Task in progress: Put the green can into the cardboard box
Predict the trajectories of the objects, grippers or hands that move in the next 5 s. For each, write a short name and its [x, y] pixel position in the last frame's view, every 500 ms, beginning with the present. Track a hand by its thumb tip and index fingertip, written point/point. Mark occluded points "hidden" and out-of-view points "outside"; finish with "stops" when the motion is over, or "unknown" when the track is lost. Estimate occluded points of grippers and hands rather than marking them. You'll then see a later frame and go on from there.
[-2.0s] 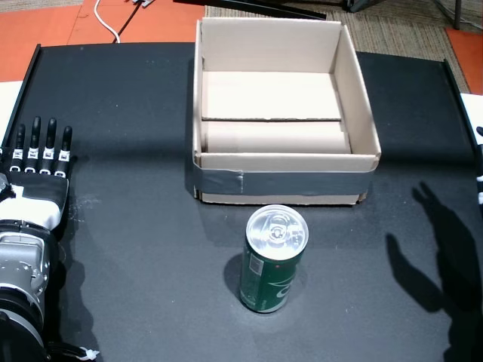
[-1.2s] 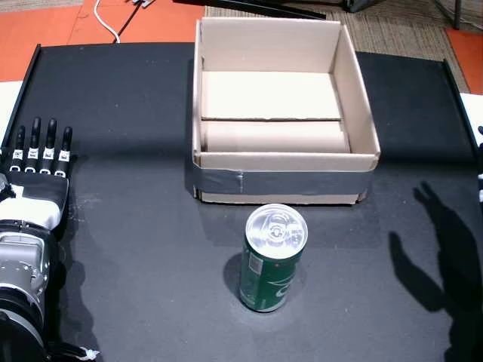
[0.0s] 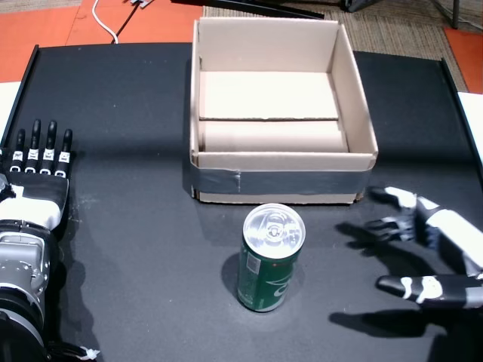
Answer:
green soda can: [272, 259] [272, 259] [272, 259] [272, 259] [272, 259] [272, 259] [232, 244] [251, 226] [267, 133] [283, 39] hidden
left robot hand: [6, 152]/[22, 131] [7, 151]/[22, 127] [8, 151]/[23, 126] [8, 151]/[23, 127] [8, 151]/[23, 129] [6, 151]/[22, 127] [7, 151]/[22, 128] [8, 151]/[23, 128] [9, 150]/[25, 125] stops
right robot hand: [378, 283]/[369, 192] [331, 248]/[310, 161] [291, 263]/[266, 177] [278, 279]/[250, 196] [266, 294]/[235, 216] [239, 286]/[208, 213] [190, 287]/[202, 225] [197, 205]/[208, 179] [213, 129]/[213, 105] [229, 52]/[219, 32] outside

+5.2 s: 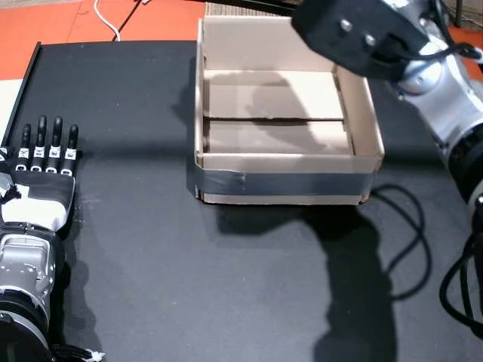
green soda can: hidden hidden [288, 92] [275, 75] [260, 72] [250, 127] [250, 131] stops
right robot hand: outside outside [211, 78]/[239, 50] [200, 67]/[231, 35] [188, 59]/[222, 26] [188, 68]/[217, 46] [192, 58]/[218, 38] [221, 16]/[242, 10] [338, 83]/[339, 59] [456, 150]/[436, 109] [436, 204]/[455, 117]

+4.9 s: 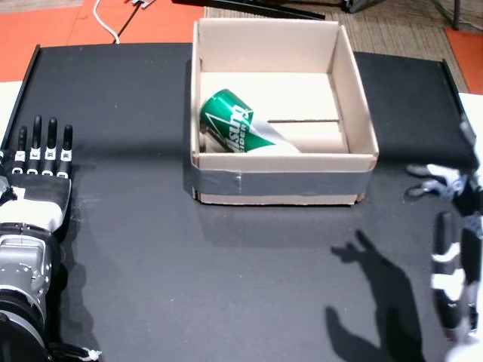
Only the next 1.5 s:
left robot hand: [8, 154]/[23, 128] [5, 154]/[20, 130] [4, 154]/[20, 133] [4, 154]/[20, 137]
right robot hand: [445, 213]/[463, 121] [406, 175]/[428, 107] [402, 173]/[426, 109] outside

